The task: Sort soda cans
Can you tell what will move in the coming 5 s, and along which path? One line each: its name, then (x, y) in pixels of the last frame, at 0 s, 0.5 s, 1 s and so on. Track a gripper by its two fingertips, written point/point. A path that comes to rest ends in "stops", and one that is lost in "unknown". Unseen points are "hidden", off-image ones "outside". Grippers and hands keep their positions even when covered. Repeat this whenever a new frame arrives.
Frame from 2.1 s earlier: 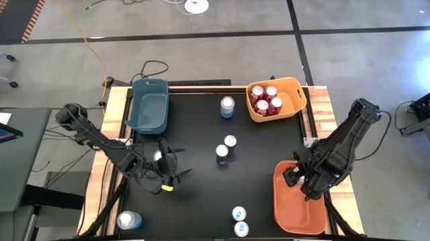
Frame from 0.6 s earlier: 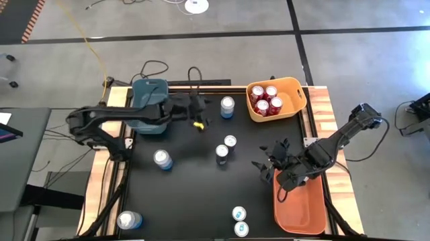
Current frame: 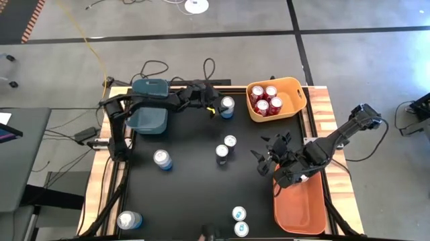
silver and blue can: (228, 107) (228, 107) (228, 105) (228, 122) (229, 143) (230, 160) (237, 162) (243, 164) (244, 162) (248, 160) (253, 158)
left gripper: (228, 109)/(225, 94) (232, 111)/(228, 98) (232, 109)/(229, 98) (227, 130)/(230, 112) (227, 151)/(231, 135) (229, 169)/(233, 153) (236, 171)/(240, 154) (243, 173)/(247, 155) (245, 172)/(249, 154) (239, 168)/(243, 149) (232, 164)/(237, 142)
right gripper: (251, 150)/(261, 137) (252, 155)/(261, 141) (251, 153)/(261, 141) (248, 153)/(258, 140) (246, 169)/(251, 151) (245, 181)/(244, 159) (243, 178)/(244, 156) (241, 175)/(243, 153) (239, 171)/(242, 154) (243, 168)/(247, 151) (248, 165)/(253, 147)

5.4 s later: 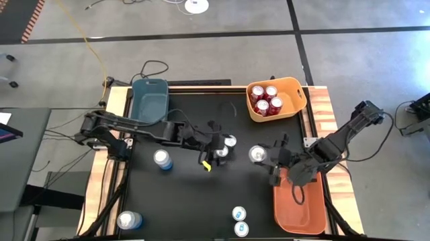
silver and blue can: (257, 156) (273, 174) (288, 191) (292, 191) (290, 188) (289, 187) (289, 186) (288, 184) (287, 180) (287, 177) (287, 176)
left gripper: (227, 161)/(232, 137) (205, 141)/(200, 121) (191, 138)/(183, 121) (191, 147)/(183, 130) (191, 150)/(183, 133) (191, 155)/(185, 137) (187, 166)/(183, 146) (185, 175)/(182, 154) (187, 175)/(183, 155) stops
right gripper: (253, 163)/(258, 145) (272, 181)/(275, 162) (287, 197)/(290, 178) (288, 196)/(294, 179) (286, 193)/(294, 178) (285, 191)/(293, 177) (284, 190)/(293, 176) (283, 188)/(292, 174) (282, 184)/(292, 171) (281, 180)/(292, 168) (281, 180)/(292, 168)

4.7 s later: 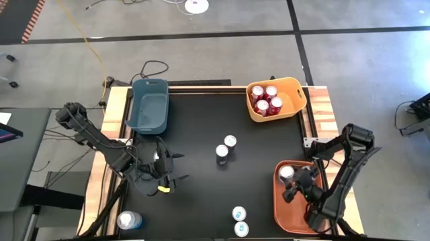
left gripper: (189, 175)/(185, 155) (189, 175)/(184, 155) (189, 175)/(184, 155) (186, 175)/(180, 156) (181, 175)/(174, 157) (179, 163)/(169, 145) (169, 161)/(160, 145) (168, 161)/(159, 145) (164, 158)/(155, 143) (165, 161)/(157, 146) (165, 159)/(157, 147)
right gripper: (280, 179)/(292, 167) (281, 180)/(292, 168) (281, 182)/(293, 170) (279, 178)/(288, 165) (275, 173)/(282, 158) (268, 162)/(277, 147) (265, 165)/(274, 150) (264, 165)/(274, 150) (262, 162)/(273, 148) stops

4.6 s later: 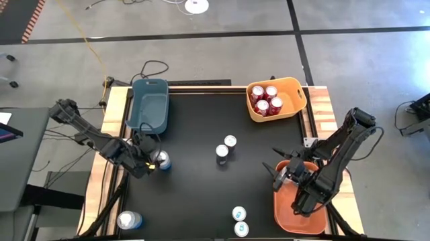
silver and blue can: (162, 159) (161, 159) (161, 159) (161, 159) (161, 159) (160, 158) (160, 156) (172, 155) (208, 159) (246, 171) (279, 185)
left gripper: (166, 161)/(158, 147) (164, 160)/(157, 147) (163, 162)/(158, 148) (164, 163)/(158, 149) (164, 161)/(158, 149) (164, 161)/(158, 149) (165, 160)/(157, 148) (175, 160)/(170, 147) (208, 166)/(208, 150) (245, 179)/(249, 163) (276, 193)/(282, 177)
right gripper: (262, 162)/(272, 147) (262, 162)/(271, 147) (261, 161)/(271, 147) (261, 161)/(271, 147) (260, 160)/(271, 147) (259, 159)/(270, 147) (260, 161)/(270, 148) (264, 170)/(274, 155) (275, 171)/(283, 156) (282, 159)/(290, 145) (286, 142)/(293, 130)

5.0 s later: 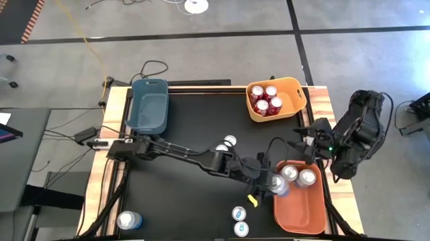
silver and blue can: (279, 185) (287, 190) (275, 188) (271, 188) (276, 189) stops
red-orange plastic bin: (299, 197) (297, 197) (289, 197) (285, 196) stops
left gripper: (276, 193)/(282, 177) (282, 197)/(288, 181) (271, 196)/(278, 180) (268, 197)/(276, 179) (271, 198)/(279, 178) (271, 195)/(279, 173) (261, 187)/(270, 165) (254, 183)/(260, 161) (219, 163)/(212, 145) (181, 167)/(166, 152) (154, 195)/(142, 179)
right gripper: (286, 142)/(293, 130) (285, 145)/(292, 132) (285, 145)/(292, 133) (284, 146)/(291, 133) (284, 147)/(291, 134) (277, 155)/(286, 139) (278, 159)/(288, 145) (281, 171)/(287, 155) (271, 176)/(277, 160) (259, 176)/(265, 160) (255, 174)/(262, 160)

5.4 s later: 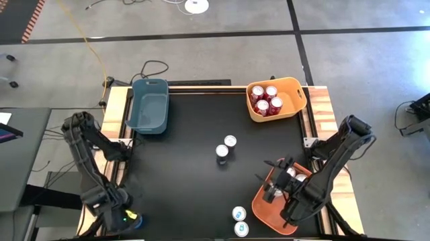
silver and blue can: (130, 220) (130, 220) (132, 220) hidden hidden hidden (202, 180) stops
left gripper: (137, 222)/(133, 204) (134, 228)/(133, 210) (135, 228)/(135, 212) (158, 211)/(161, 195) (180, 195)/(184, 179) (193, 189)/(197, 173) (200, 189)/(205, 173) (200, 191)/(205, 174) (200, 190)/(204, 174) (203, 190)/(204, 172) (205, 191)/(204, 169)
right gripper: (255, 175)/(264, 161) (255, 175)/(264, 161) (256, 176)/(264, 161) (257, 178)/(265, 164) (257, 176)/(265, 162) (247, 176)/(254, 161) (233, 177)/(239, 163) (214, 183)/(217, 166) (201, 187)/(203, 169) (197, 187)/(200, 171) (196, 186)/(200, 171)

